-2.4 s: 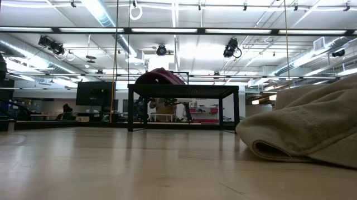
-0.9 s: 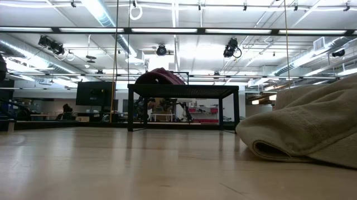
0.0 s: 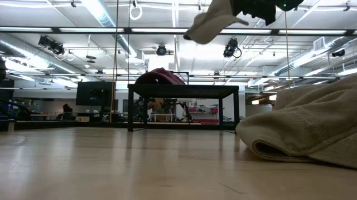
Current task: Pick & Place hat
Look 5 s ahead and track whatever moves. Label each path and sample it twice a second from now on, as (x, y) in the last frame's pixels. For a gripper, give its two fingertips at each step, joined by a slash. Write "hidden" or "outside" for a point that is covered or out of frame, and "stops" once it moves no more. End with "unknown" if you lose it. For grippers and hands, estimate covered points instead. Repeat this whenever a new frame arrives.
beige baseball cap: (214, 20) (213, 32) (214, 39) (220, 33) (221, 31) (221, 31) (218, 45) (215, 52) (212, 60) (210, 67) (210, 69)
robot's right gripper: outside (221, 8)/(221, 8) (218, 12)/(218, 12) (222, 11)/(222, 11) outside (230, 11)/(230, 11) (225, 25)/(225, 25) (219, 33)/(219, 33) (217, 43)/(217, 43) (221, 53)/(221, 53) (221, 56)/(221, 56)

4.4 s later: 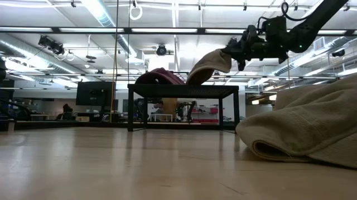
beige baseball cap: (210, 66) (210, 69) (210, 72) (211, 74) (212, 76) stops
robot's right gripper: (221, 51)/(221, 51) (221, 56)/(221, 56) (221, 57)/(221, 59) (221, 55)/(222, 63) (224, 56)/(224, 64) (221, 57)/(222, 65) (219, 58)/(220, 66) (219, 61)/(222, 71) (219, 64)/(224, 77) (221, 59)/(227, 71) (230, 38)/(229, 54)

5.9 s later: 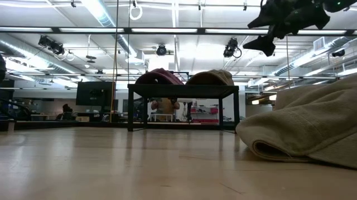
robot's left gripper: outside (170, 4)/outside (171, 19)/(177, 11) (162, 25)/(165, 17) (145, 39)/(145, 31) (134, 27)/(135, 17) (128, 28)/(129, 19) stops
robot's right gripper: (248, 25)/(243, 45) (261, 15)/(252, 39) (266, 24)/(257, 47) (268, 22)/(258, 46) (276, 26)/(266, 51) (296, 51)/(277, 66) (306, 70)/(283, 80) (312, 67)/(289, 82) (311, 76)/(307, 93) (309, 76)/(292, 91) (308, 85)/(272, 84)

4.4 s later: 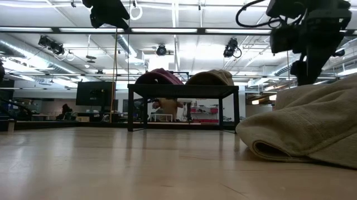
maroon baseball cap: hidden hidden hidden hidden hidden hidden hidden (275, 82) (265, 63) (249, 30) (243, 21)
robot's left gripper: (128, 28)/(129, 19) (128, 28)/(129, 19) (128, 28)/(129, 19) (128, 28)/(129, 19) (128, 28)/(129, 19) (128, 28)/(129, 19) (128, 28)/(129, 19) (128, 28)/(129, 19) (132, 24)/(133, 14) outside (155, 5)/outside
robot's right gripper: (308, 76)/(300, 94) (309, 82)/(273, 84) (318, 102)/(279, 99) (318, 114)/(286, 111) (306, 113)/(296, 112) (304, 113)/(303, 113) (299, 96)/(299, 96) (278, 71)/(278, 71) (259, 38)/(259, 38) (242, 8)/(242, 8) (238, 1)/(238, 1)

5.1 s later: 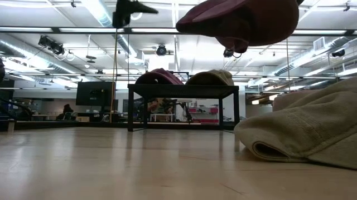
maroon baseball cap: (243, 20) (245, 13) (244, 9) (242, 5) (241, 2) stops
robot's left gripper: (157, 11)/outside (174, 24)/outside (185, 23)/outside (190, 16)/outside (191, 9)/outside outside (191, 8)/outside outside outside outside outside
robot's right gripper: (238, 1)/(238, 1) outside outside outside outside outside outside outside outside outside outside

